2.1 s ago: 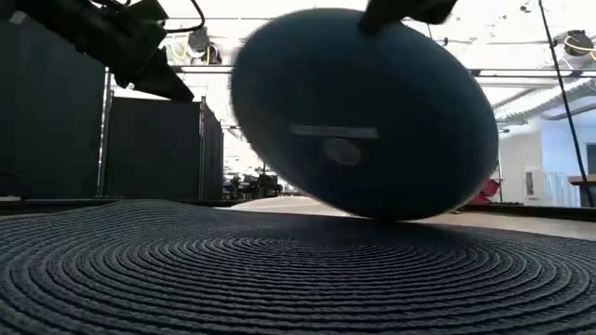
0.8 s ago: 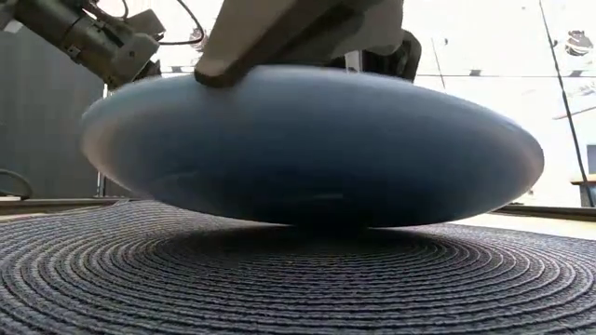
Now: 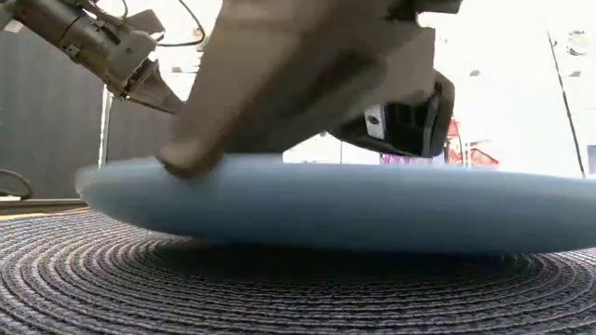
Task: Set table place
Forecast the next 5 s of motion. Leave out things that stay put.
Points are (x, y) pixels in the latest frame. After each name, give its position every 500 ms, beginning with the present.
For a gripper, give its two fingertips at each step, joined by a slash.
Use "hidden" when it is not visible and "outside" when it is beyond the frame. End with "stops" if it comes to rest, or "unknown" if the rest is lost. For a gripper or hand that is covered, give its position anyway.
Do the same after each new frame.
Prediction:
blue plate: (350, 205) (345, 243) (343, 259) stops
white napkin: hidden (304, 202) (304, 202) (304, 202) (304, 202) (304, 202) (304, 202) (304, 202) (305, 202) (291, 195) (289, 195)
left gripper: (183, 114)/(186, 110) (184, 112)/(188, 108) (185, 113)/(189, 108) (202, 137)/(206, 133) (228, 162)/(236, 156) (210, 198)/(229, 194) (198, 206)/(222, 203) (197, 209)/(222, 206) (216, 208)/(223, 206) (264, 176)/(269, 172) (264, 177)/(268, 172)
right gripper: (184, 171)/(212, 167) outside outside (437, 125)/(441, 124) (349, 134)/(358, 144) (342, 132)/(350, 143) (342, 132)/(350, 143) (342, 132)/(350, 143) (342, 132)/(349, 143) (348, 169)/(357, 178) (352, 206)/(362, 210)

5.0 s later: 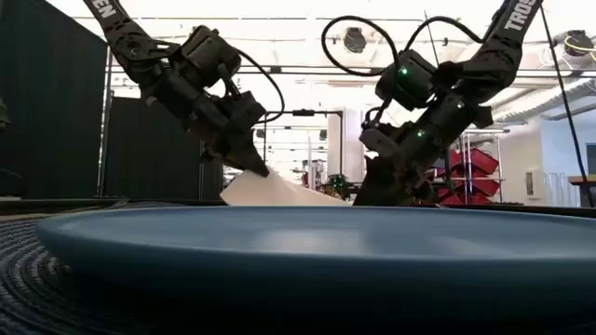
white napkin: (289, 195) (289, 195) (290, 193) (292, 192) (301, 187) (307, 167) (304, 159) (307, 166) (313, 177) (316, 187) (316, 195)
left gripper: (264, 177)/(268, 172) (264, 177)/(268, 172) (267, 173)/(271, 169) (270, 170)/(274, 165) (277, 159)/(280, 154) (272, 119)/(276, 114) (262, 106)/(266, 102) (265, 125)/(269, 121) (274, 148)/(278, 144) (278, 166)/(284, 160) (276, 175)/(287, 167)
right gripper: (352, 207)/(362, 210) (351, 207)/(361, 210) (354, 208)/(362, 211) (358, 209)/(363, 211) (347, 188)/(352, 190) (332, 137)/(336, 140) (330, 112)/(334, 115) (338, 119)/(341, 121) (350, 136)/(353, 139) (356, 150)/(361, 153) (353, 158)/(363, 160)

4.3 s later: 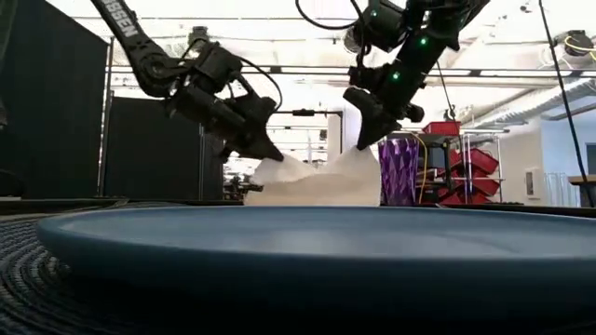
white napkin: (317, 183) (316, 192) (315, 200) (315, 204) (315, 204) (315, 204) (315, 204) (317, 202) (319, 200) (324, 197) (329, 194)
left gripper: (279, 162)/(283, 157) (277, 172)/(286, 164) (275, 181)/(289, 171) (272, 189)/(283, 178) (264, 159)/(274, 153) (259, 146)/(269, 142) (251, 135)/(261, 132) (249, 132)/(259, 129) stops
right gripper: (357, 147)/(360, 150) (354, 155)/(362, 157) (352, 163)/(364, 164) (350, 197)/(360, 197) (348, 205)/(354, 205) (347, 205)/(353, 205) (353, 205)/(358, 205) (359, 202)/(363, 203) (363, 197)/(368, 199) (364, 188)/(369, 190) (364, 179)/(369, 180)

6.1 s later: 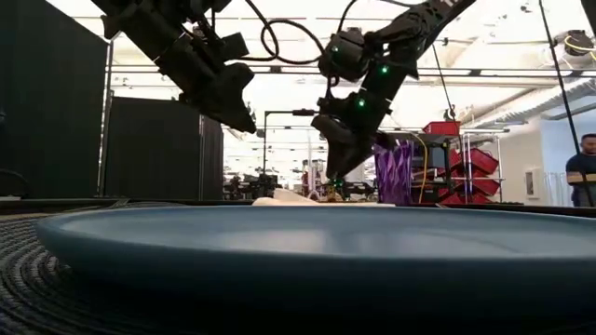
left gripper: (247, 132)/(256, 130) (245, 134)/(254, 132) (243, 136)/(252, 134) (240, 141)/(245, 138) (246, 123)/(250, 120) (263, 155)/(267, 151) (270, 181)/(275, 177) (270, 199)/(277, 195) (268, 202)/(274, 200) (265, 206)/(271, 204) (265, 207)/(270, 205)
right gripper: (327, 178)/(337, 179) (341, 189)/(351, 189) (355, 201)/(364, 200) (364, 205)/(370, 205) (369, 206)/(374, 206) (367, 206)/(373, 206) (364, 205)/(369, 206) stops

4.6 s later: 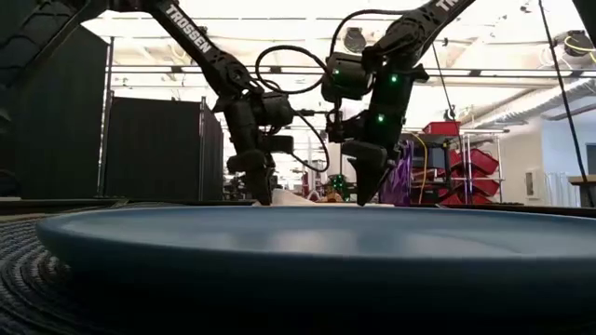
white napkin: (317, 202) (316, 202) (315, 201) (315, 201) (316, 197) (316, 187) (313, 173) (307, 161) (303, 162) (298, 163) (291, 166)
left gripper: (264, 207)/(270, 205) (265, 207)/(270, 205) (265, 207)/(270, 205) (266, 206)/(270, 204) (268, 189)/(272, 186) (264, 170)/(267, 168) (259, 144)/(263, 141) (259, 115)/(263, 113) stops
right gripper: (358, 205)/(362, 206) (360, 207)/(366, 207) (363, 208)/(370, 209) (367, 209)/(374, 209) (365, 197)/(369, 197) (359, 170)/(363, 170) (357, 143)/(361, 144) (355, 124)/(360, 126) (351, 125)/(355, 127) (346, 127)/(351, 130) (339, 137)/(345, 141)

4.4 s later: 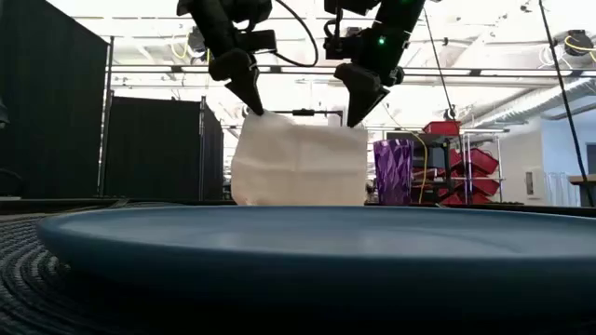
white napkin: (299, 163) (293, 165) (286, 168) (281, 169) (280, 169) (279, 169) (272, 166) (270, 165) (270, 165) (271, 165) (275, 162)
left gripper: (259, 115)/(263, 113) (257, 116)/(261, 114) (256, 117)/(260, 115) (254, 118)/(259, 116) (253, 118)/(257, 116) (250, 119)/(255, 117) (249, 110)/(253, 108) stops
right gripper: (347, 126)/(352, 128) (340, 135)/(346, 139) (333, 144)/(341, 150) (327, 153)/(336, 160) (328, 160)/(334, 164) (330, 161)/(335, 165) (331, 139)/(337, 144) (319, 137)/(329, 148) (306, 145)/(324, 156) (306, 163)/(318, 168) (311, 157)/(315, 160)

